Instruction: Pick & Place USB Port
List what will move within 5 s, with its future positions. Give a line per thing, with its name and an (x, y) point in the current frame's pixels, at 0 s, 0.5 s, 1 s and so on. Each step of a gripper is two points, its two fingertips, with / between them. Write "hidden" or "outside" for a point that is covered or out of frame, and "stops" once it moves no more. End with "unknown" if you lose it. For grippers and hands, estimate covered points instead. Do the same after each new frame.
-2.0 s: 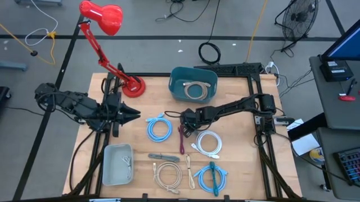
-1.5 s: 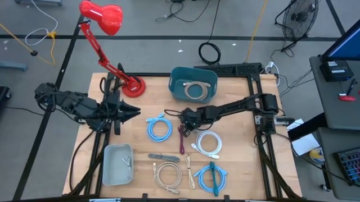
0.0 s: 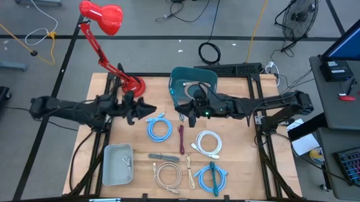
teal bundled USB cable: (177, 105) (177, 106) (177, 106) (177, 105) (177, 104) (177, 104) (177, 104) (177, 106) (175, 109) (163, 115) (152, 139)
robot's left gripper: (157, 108)/(156, 110) (172, 103)/(170, 107) (172, 101)/(170, 105) (172, 101)/(170, 105) (180, 101)/(178, 105) (180, 104)/(178, 108) (179, 106)/(179, 107) (179, 106)/(179, 107) (177, 107)/(177, 107) (165, 116)/(164, 116) (153, 138)/(153, 138)
robot's right gripper: (175, 108)/(175, 107) (175, 108)/(175, 107) (175, 109)/(175, 109) (175, 107)/(175, 107) (175, 107)/(175, 107) (175, 107)/(175, 107) (175, 108)/(175, 107) (174, 113)/(174, 111) (176, 122)/(176, 117) (185, 122)/(186, 116) (193, 119)/(193, 113)

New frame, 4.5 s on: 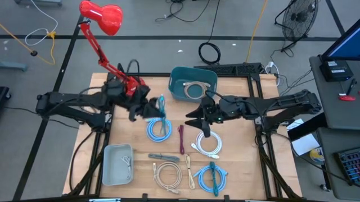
teal bundled USB cable: (163, 115) (152, 139) (135, 153) (121, 163) (119, 162) (120, 164) stops
robot's left gripper: (165, 116)/(164, 116) (153, 138)/(153, 138) (135, 165)/(135, 165) (121, 162)/(122, 162) (118, 161)/(118, 161) (118, 164)/(119, 164) (119, 165)/(119, 165) (117, 165)/(120, 166) (119, 164)/(123, 164) (138, 147)/(140, 148) (154, 125)/(156, 126)
robot's right gripper: (185, 122)/(186, 116) (193, 119)/(193, 113) (195, 121)/(196, 114) (196, 123)/(196, 117) (196, 127)/(196, 120) (197, 129)/(197, 122) (197, 129)/(197, 122) (197, 129)/(197, 122) (197, 129)/(197, 122) (196, 128)/(196, 121) (194, 126)/(194, 119)

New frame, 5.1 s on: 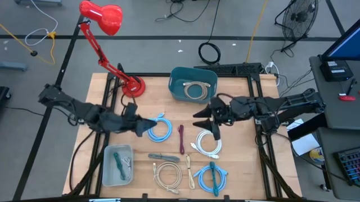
white coiled cable: (208, 144) (208, 144) (208, 144) (208, 144) (208, 144) (208, 144) (208, 143) (208, 143) (208, 144) (201, 120) (193, 96)
robot's left gripper: (156, 122)/(158, 123) (162, 135)/(162, 139) (163, 139)/(163, 143) (163, 137)/(163, 141) (163, 135)/(164, 139) (163, 135)/(164, 139) (163, 135)/(164, 139) (163, 134)/(164, 138) (162, 130)/(164, 133) (153, 118)/(156, 120) (155, 117)/(158, 119)
robot's right gripper: (193, 123)/(193, 117) (191, 116)/(192, 110) (197, 128)/(197, 121) (210, 134)/(211, 128) (212, 138)/(213, 131) (212, 138)/(214, 130) (213, 138)/(216, 131) (214, 136)/(214, 134) (212, 134)/(212, 134) (202, 122)/(203, 121) (201, 90)/(202, 89)

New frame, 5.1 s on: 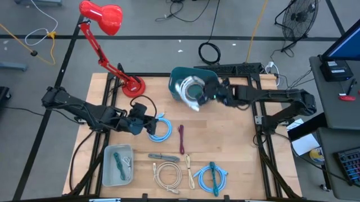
white coiled cable: (192, 91) (193, 74) (185, 82) (185, 84) (187, 85) (187, 89) (188, 91) stops
robot's left gripper: (156, 118)/(159, 120) (156, 120)/(159, 123) (155, 124)/(158, 126) (154, 125)/(157, 128) (154, 126)/(157, 128) (153, 127)/(156, 129) (152, 127)/(155, 129) (153, 125)/(156, 128) (159, 123)/(161, 126) (165, 126)/(166, 129) (180, 135)/(182, 138)
robot's right gripper: (202, 84)/(203, 83) (204, 68)/(205, 68) (195, 77)/(196, 77) (195, 78)/(196, 77) (196, 75)/(197, 74) (194, 81)/(194, 80) (192, 81)/(195, 78) (186, 72)/(191, 68) (188, 95)/(189, 90) (200, 131)/(200, 126) (217, 141)/(218, 137)

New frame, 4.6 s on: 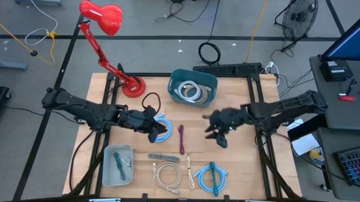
robot's left gripper: (166, 127)/(167, 130) (183, 138)/(185, 140) (191, 134)/(195, 136) (187, 135)/(191, 136) (186, 138)/(190, 138) (185, 144)/(189, 145) (180, 143)/(184, 144) (180, 144)/(184, 145) (179, 144)/(183, 145) (181, 144)/(185, 144) (182, 139)/(186, 141)
robot's right gripper: (205, 137)/(205, 132) (219, 140)/(220, 136) (227, 136)/(227, 132) (233, 134)/(233, 130) (233, 133)/(233, 129) (233, 133)/(232, 129) (233, 133)/(232, 129) (232, 133)/(232, 129) (232, 133)/(232, 129) (232, 133)/(231, 129) (223, 138)/(223, 134)

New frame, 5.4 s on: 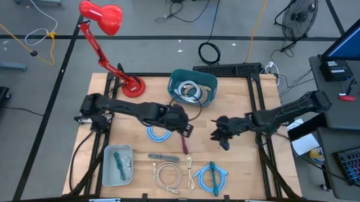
maroon bundled USB cable: (183, 140) (183, 140) (183, 140) (184, 140) (185, 139) (186, 138) (188, 126) (189, 114) (194, 111) (203, 117) (204, 119)
robot's left gripper: (181, 125)/(185, 127) (163, 117)/(166, 121) (156, 118)/(158, 123) (152, 120)/(154, 125) (140, 112)/(142, 117) (138, 113)/(140, 118) (136, 109)/(139, 113) (131, 99)/(135, 102) (165, 104)/(168, 108) (196, 115)/(195, 119) (200, 112)/(199, 116)
robot's right gripper: (210, 138)/(211, 135) (189, 129)/(191, 128) (186, 134)/(188, 133) (184, 138)/(186, 136) (182, 139)/(184, 138) (185, 140)/(187, 139) (178, 135)/(179, 135) (180, 114)/(180, 114) (194, 112)/(194, 111) (202, 118)/(202, 117) (202, 119)/(202, 118)

